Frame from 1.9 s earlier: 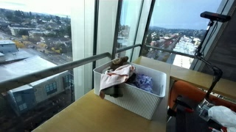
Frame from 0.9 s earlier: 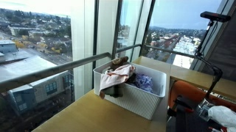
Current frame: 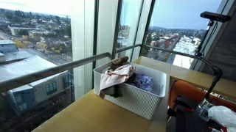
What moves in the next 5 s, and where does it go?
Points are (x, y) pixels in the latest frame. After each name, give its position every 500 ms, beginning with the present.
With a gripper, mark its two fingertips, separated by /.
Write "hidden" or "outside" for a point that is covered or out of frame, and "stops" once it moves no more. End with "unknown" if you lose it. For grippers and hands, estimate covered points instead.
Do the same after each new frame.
gripper: outside outside outside outside outside outside outside (201, 57)/(205, 55) (150, 56)/(145, 58) (140, 63)/(134, 68) (141, 71)/(136, 77)

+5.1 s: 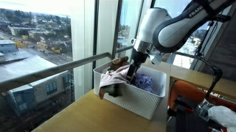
pale pink garment: (115, 78) (116, 75) (117, 76) (120, 68) (110, 77) (92, 98) (101, 125) (102, 128) (103, 127) stops
dark green cloth: (113, 89) (119, 76) (120, 80) (120, 76) (113, 91) (101, 120) hidden hidden hidden hidden hidden
gripper: (141, 74)/(135, 80) (139, 81)/(135, 86) (138, 80)/(136, 81) (140, 67)/(139, 67) (140, 45)/(138, 45) (129, 72)/(127, 72) outside outside (120, 91)/(105, 97) (136, 69)/(125, 70) (148, 72)/(139, 74)

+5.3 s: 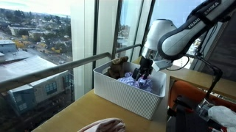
purple checkered garment: (138, 82) (136, 83) (135, 83) (134, 81) (127, 73) (117, 55) (105, 45) (82, 40) (54, 28) (32, 15) (18, 41)
beige knitted cloth: hidden hidden hidden hidden (139, 79) (133, 67) (124, 61) (112, 66) (101, 52) (95, 18) (84, 38)
gripper: (151, 80)/(142, 83) (152, 92)/(143, 97) (148, 95)/(142, 98) (145, 92)/(143, 93) (140, 77)/(140, 77) (135, 54)/(135, 54) (129, 38)/(128, 38) (117, 39)/(117, 39) (108, 20)/(108, 20) outside outside

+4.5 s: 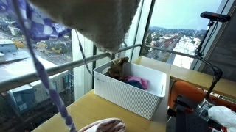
purple checkered garment: (33, 13) (16, 41) (57, 47) (80, 77) (89, 102) (90, 117) (85, 123) (81, 123) (84, 123) stops
beige knitted cloth: (96, 16) (82, 36) (101, 75) (118, 102) (122, 121) hidden hidden hidden hidden hidden hidden
gripper: outside outside (98, 6)/(97, 6) (115, 56)/(115, 56) (116, 85)/(115, 85) (112, 113)/(111, 113) outside outside (113, 108)/(94, 118) (118, 93)/(101, 98) (126, 67)/(113, 67)

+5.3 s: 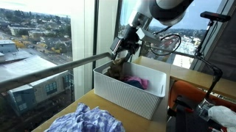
brown plush moose: (117, 69) (117, 69) (117, 69) (117, 70) (116, 70) (117, 69) (117, 69) (120, 63) (124, 55) (114, 57) (99, 72)
gripper: (134, 60)/(122, 59) (140, 72)/(130, 72) (139, 73)/(129, 74) (132, 76)/(122, 78) (129, 76)/(123, 77) (127, 75)/(127, 76) (128, 74)/(127, 75) (132, 68)/(131, 68) (137, 60)/(136, 60) (130, 60)/(129, 60) (116, 74)/(115, 75)

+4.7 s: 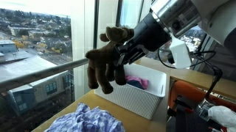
brown plush moose: (108, 59) (94, 82) (116, 107) (106, 108) (90, 104) (77, 115) (75, 116) (74, 115) stops
gripper: (122, 65)/(121, 66) (115, 85)/(113, 86) (134, 118)/(133, 119) (131, 120)/(130, 121) (110, 105)/(109, 106) (97, 119)/(95, 119) (97, 116)/(85, 118) (102, 104)/(84, 107) (110, 79)/(94, 79) (131, 67)/(119, 67) (146, 69)/(137, 71)

